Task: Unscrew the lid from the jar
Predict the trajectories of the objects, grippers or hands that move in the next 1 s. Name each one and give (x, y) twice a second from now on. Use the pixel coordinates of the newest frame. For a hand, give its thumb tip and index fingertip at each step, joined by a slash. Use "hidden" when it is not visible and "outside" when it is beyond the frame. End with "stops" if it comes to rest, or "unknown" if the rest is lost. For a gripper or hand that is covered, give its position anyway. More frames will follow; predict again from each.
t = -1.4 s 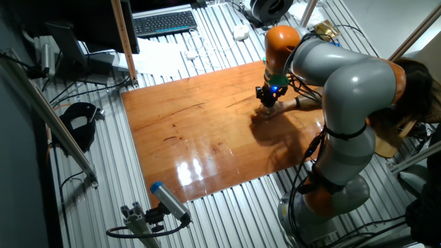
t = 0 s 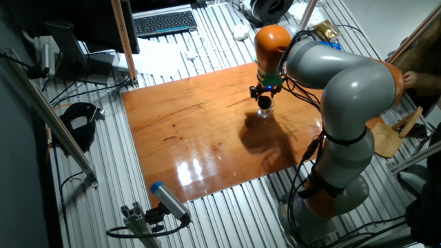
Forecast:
human hand on the right: (404, 75)/(403, 80) (403, 83)/(400, 88) (409, 102)/(411, 107)

